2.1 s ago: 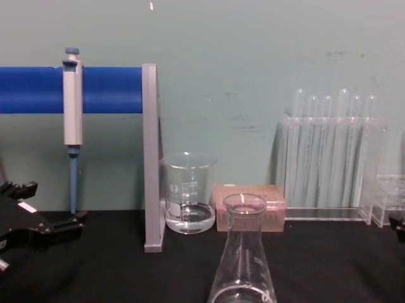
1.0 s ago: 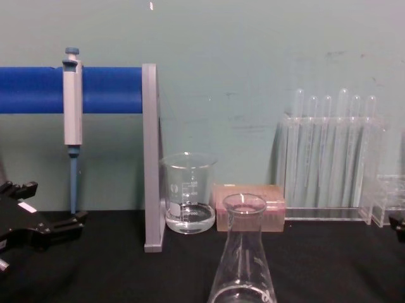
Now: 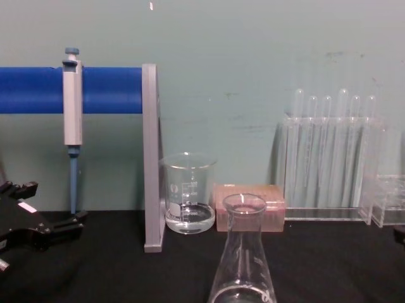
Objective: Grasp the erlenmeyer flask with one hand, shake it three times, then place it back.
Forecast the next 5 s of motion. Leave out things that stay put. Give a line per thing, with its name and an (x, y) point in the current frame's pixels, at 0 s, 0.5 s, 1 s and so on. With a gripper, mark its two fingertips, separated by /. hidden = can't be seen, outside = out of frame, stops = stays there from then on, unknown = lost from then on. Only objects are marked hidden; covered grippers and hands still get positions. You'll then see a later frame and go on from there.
robot's right gripper: (400, 230)/outside (377, 236)/outside (328, 238)/(365, 205) (279, 237)/(312, 205) (251, 235)/(282, 205) (230, 235)/(261, 204) (220, 234)/(251, 204) (216, 234)/(247, 203) (218, 231)/(249, 201) stops

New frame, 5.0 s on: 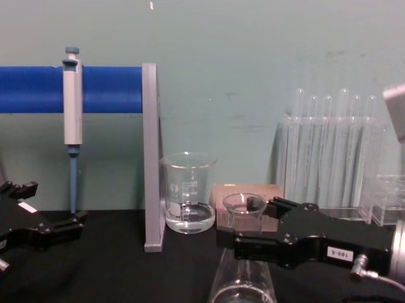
glass erlenmeyer flask: (243, 275) (243, 275) (243, 275) (240, 267) (237, 248) (236, 221) (234, 213) (217, 220) (196, 226) (208, 217) (273, 198)
robot's right gripper: (219, 230)/(249, 202) (225, 224)/(242, 207) (227, 222)/(241, 209) (226, 220)/(241, 207) (225, 191)/(240, 179) (225, 161)/(240, 151) (225, 154)/(240, 145) (206, 160)/(222, 149) (179, 168)/(195, 156) (189, 157)/(207, 146) (262, 138)/(281, 130)

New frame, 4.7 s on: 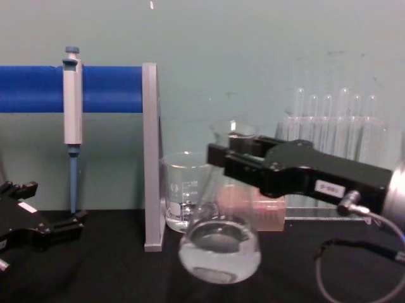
glass erlenmeyer flask: (224, 208) (306, 192) (332, 194) (298, 201) (217, 214) (180, 221) (183, 217) (246, 201) (337, 192) (361, 193) (332, 198)
robot's right gripper: (212, 149)/(230, 140) (301, 135)/(320, 128) (347, 138)/(368, 132) (291, 142)/(310, 134) (201, 152)/(220, 142) (155, 157)/(175, 145) (160, 156)/(180, 144) (228, 139)/(247, 130) (339, 135)/(360, 128) (369, 137)/(391, 131) (325, 140)/(345, 133)

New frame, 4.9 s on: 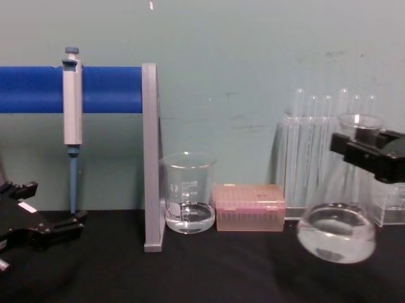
glass erlenmeyer flask: (344, 195) (282, 211) (220, 226) (216, 229) (211, 232) (213, 248) (215, 267) (216, 278) stops
robot's right gripper: (337, 139)/(358, 133) (262, 147)/(280, 139) (207, 166)/(225, 156) (201, 170)/(219, 160) (196, 173)/(214, 163) (197, 188)/(215, 177) (197, 211)/(214, 199) (197, 222)/(214, 211) stops

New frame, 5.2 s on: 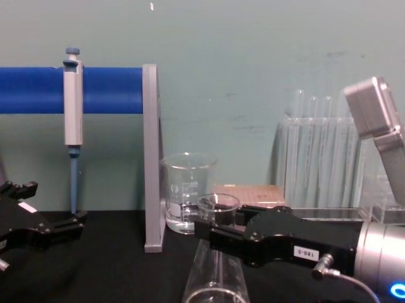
robot's right gripper: (199, 224)/(216, 212) (194, 230)/(220, 212) (189, 234)/(226, 207) (190, 232)/(226, 206) (206, 247)/(241, 220) (266, 240)/(302, 218) (311, 184)/(357, 171) (342, 195)/(393, 187) (349, 210)/(400, 203) stops

